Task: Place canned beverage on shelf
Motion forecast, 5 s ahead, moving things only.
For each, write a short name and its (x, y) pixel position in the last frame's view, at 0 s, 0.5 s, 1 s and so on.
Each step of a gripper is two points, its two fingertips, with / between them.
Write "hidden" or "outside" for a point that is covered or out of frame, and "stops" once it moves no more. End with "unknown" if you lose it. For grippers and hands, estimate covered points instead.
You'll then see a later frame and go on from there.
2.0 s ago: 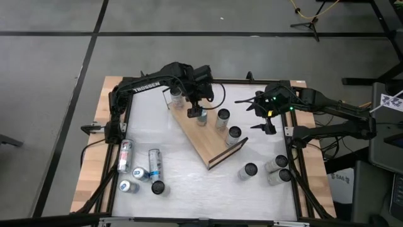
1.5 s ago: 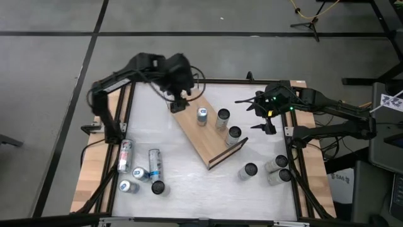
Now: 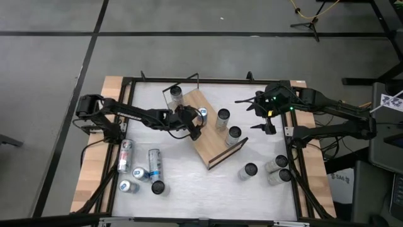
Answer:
slim silver beverage can: (202, 117) (203, 117) (203, 116) (204, 115) (205, 114) (207, 111) stops
robot's left gripper: (196, 116)/(203, 126) (198, 112)/(206, 122) (200, 111)/(207, 121) (202, 111)/(207, 117) (205, 108)/(208, 116) (207, 104)/(210, 112) (206, 102)/(209, 110) (207, 104)/(210, 111) stops

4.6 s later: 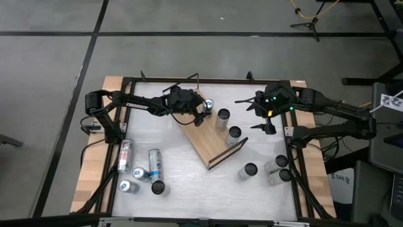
robot's left gripper: (207, 102)/(211, 114) (204, 103)/(209, 114) (198, 106)/(200, 118) (199, 111)/(200, 124) (192, 127)/(194, 141) (166, 157)/(172, 167) (150, 178)/(162, 182) (151, 187)/(164, 192) (154, 186)/(167, 191) stops

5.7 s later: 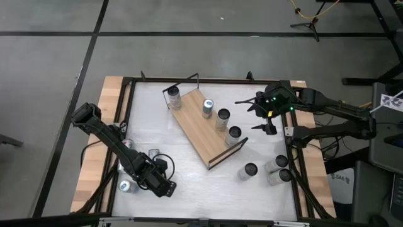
clear jar with black lid: hidden hidden hidden hidden (180, 132) (182, 114) (183, 112) (184, 114) (184, 115) (183, 113) (184, 112)
robot's left gripper: (156, 186)/(167, 191) (160, 183)/(171, 187) (167, 171)/(177, 176) (173, 154)/(181, 161) (171, 126)/(176, 135) (174, 104)/(180, 113) (179, 108)/(184, 117) (180, 110)/(184, 118) (179, 109)/(183, 118) (178, 106)/(182, 115) (178, 105)/(183, 114)

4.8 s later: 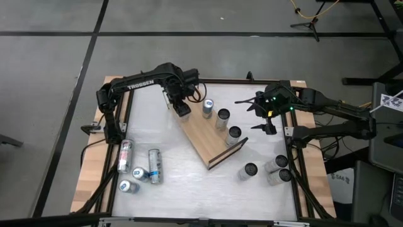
robot's left gripper: (177, 106)/(182, 114) (180, 105)/(185, 113) (179, 106)/(184, 114) (178, 105)/(183, 114) (178, 105)/(183, 114) (178, 105)/(183, 114) (177, 104)/(184, 114) (177, 103)/(184, 114) (185, 92)/(192, 103) (183, 99)/(189, 111) (183, 117)/(186, 128)

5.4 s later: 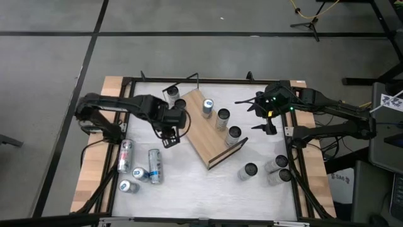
clear jar with black lid: (181, 110) (181, 110) (181, 110) (181, 110) (182, 106) (183, 103) (183, 103) (184, 101) (185, 99) (186, 98) (186, 95)
robot's left gripper: (169, 127)/(171, 133) (177, 133)/(178, 136) (183, 127)/(183, 127) (180, 120)/(180, 120) (180, 113)/(180, 113) (181, 111)/(181, 111) (182, 110)/(182, 110) (185, 107)/(185, 107) (186, 107)/(186, 107) (188, 105)/(188, 105) (186, 102)/(186, 102)

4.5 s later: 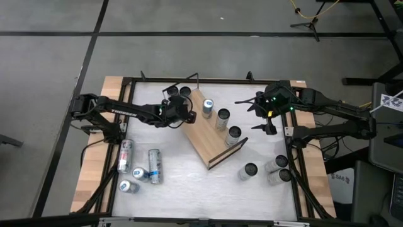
robot's left gripper: (188, 105)/(188, 105) (186, 102)/(186, 102) (189, 106)/(189, 106) (189, 103)/(189, 103) (187, 100)/(187, 100) (187, 98)/(187, 98) (189, 102)/(189, 102) (171, 107)/(171, 107) (165, 106)/(165, 106) (168, 106)/(168, 106) (172, 102)/(172, 102)

